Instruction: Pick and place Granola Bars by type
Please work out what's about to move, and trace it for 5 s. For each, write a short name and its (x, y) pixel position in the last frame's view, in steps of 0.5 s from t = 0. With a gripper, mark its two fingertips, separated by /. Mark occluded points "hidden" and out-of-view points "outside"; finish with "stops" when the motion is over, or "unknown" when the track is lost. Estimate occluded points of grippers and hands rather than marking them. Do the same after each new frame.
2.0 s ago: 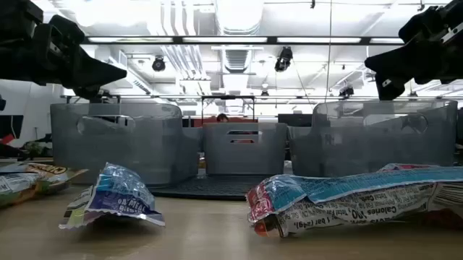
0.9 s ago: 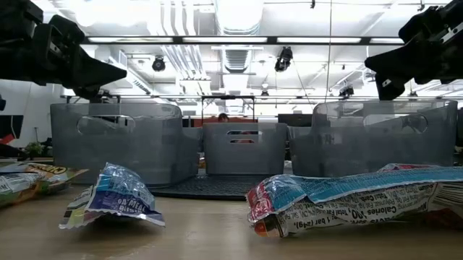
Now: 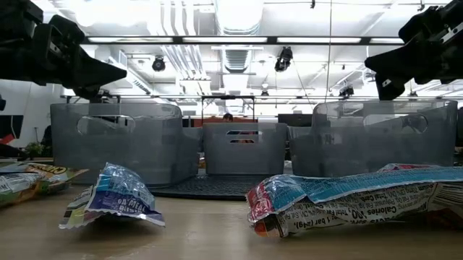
robot's left gripper: (125, 84)/(125, 84) (125, 84)/(125, 84) (126, 82)/(126, 82) (126, 32)/(126, 32) outside outside outside outside outside outside outside
robot's right gripper: (365, 64)/(365, 64) (365, 61)/(365, 61) (364, 55)/(364, 55) (366, 17)/(366, 17) outside outside outside outside outside outside outside

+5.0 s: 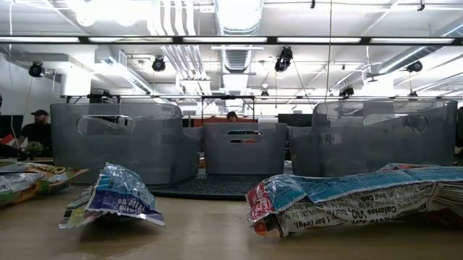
robot's right gripper: outside outside outside outside (260, 32)/(269, 40) (272, 84)/(279, 86) (277, 107)/(284, 109) (285, 128)/(292, 129) (292, 145)/(298, 145) (296, 154)/(299, 154) (293, 154)/(296, 154)

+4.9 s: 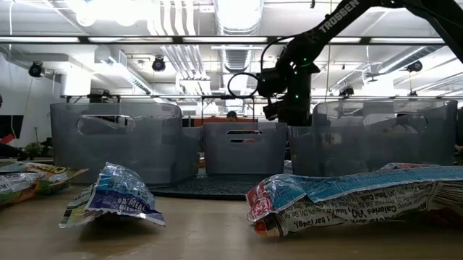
blue granola bar: (292, 168) (292, 168) (292, 168) (292, 168) (292, 168) (292, 165) hidden (263, 95) (231, 41) (191, 26) (152, 56)
robot's right gripper: (293, 154)/(296, 154) (295, 159)/(298, 159) (296, 165)/(301, 164) (296, 168)/(300, 167) (299, 172)/(302, 171) (297, 168)/(297, 167) (294, 155)/(295, 155) (274, 110)/(275, 111) (238, 44)/(239, 46) (201, 32)/(201, 35) (159, 69)/(161, 72)

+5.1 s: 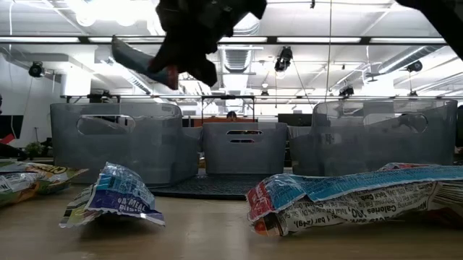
blue granola bar: (145, 64) (121, 119) (123, 140) (132, 152) (141, 165) stops
robot's left gripper: outside outside outside outside (108, 25)/(108, 25) (114, 40)/(119, 35) (105, 66)/(117, 64) (100, 95)/(112, 97) (88, 141)/(102, 141) (95, 152)/(110, 151) (102, 150)/(118, 149)
robot's right gripper: (152, 70)/(153, 73) (157, 92)/(160, 98) (159, 45)/(165, 59) outside outside outside outside outside stops

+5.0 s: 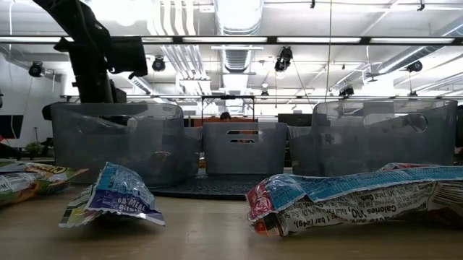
blue granola bar: hidden hidden hidden hidden hidden (135, 65) (147, 50) (147, 87) (146, 147) (137, 154) (134, 157)
robot's left gripper: (102, 150)/(118, 149) (105, 163)/(120, 163) (103, 171)/(117, 171) (106, 164)/(112, 164) (118, 134)/(123, 134) (166, 64)/(170, 60) (179, 53)/(181, 47) (175, 88)/(176, 83) (163, 92)/(166, 81) (174, 74)/(175, 68) (201, 2)/(201, 2)

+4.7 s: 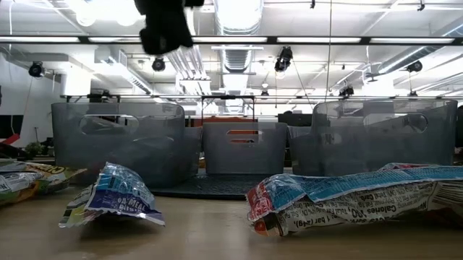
blue and white granola bar: (359, 199) (359, 199) (359, 199) (359, 199) (359, 199) (359, 199) (359, 199) (359, 199) (359, 199) (358, 198) (363, 186)
robot's left gripper: (190, 44)/(190, 43) outside outside outside outside outside outside stops
robot's right gripper: outside outside outside outside outside outside outside/(304, 18) (383, 98)/(322, 129) (387, 175)/(327, 177) (389, 247)/(337, 227) (360, 227)/(350, 224)

